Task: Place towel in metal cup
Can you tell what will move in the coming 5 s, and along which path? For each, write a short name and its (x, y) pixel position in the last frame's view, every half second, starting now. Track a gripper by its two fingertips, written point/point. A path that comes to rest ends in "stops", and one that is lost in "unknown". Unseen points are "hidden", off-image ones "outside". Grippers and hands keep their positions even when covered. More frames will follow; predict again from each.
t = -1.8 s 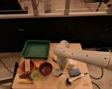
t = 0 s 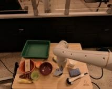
blue-grey towel: (59, 72) (59, 72) (61, 71) (63, 71) (65, 70) stops
robot's right gripper: (65, 69)/(59, 68) (66, 69)/(57, 68) (69, 69)/(56, 67) stops

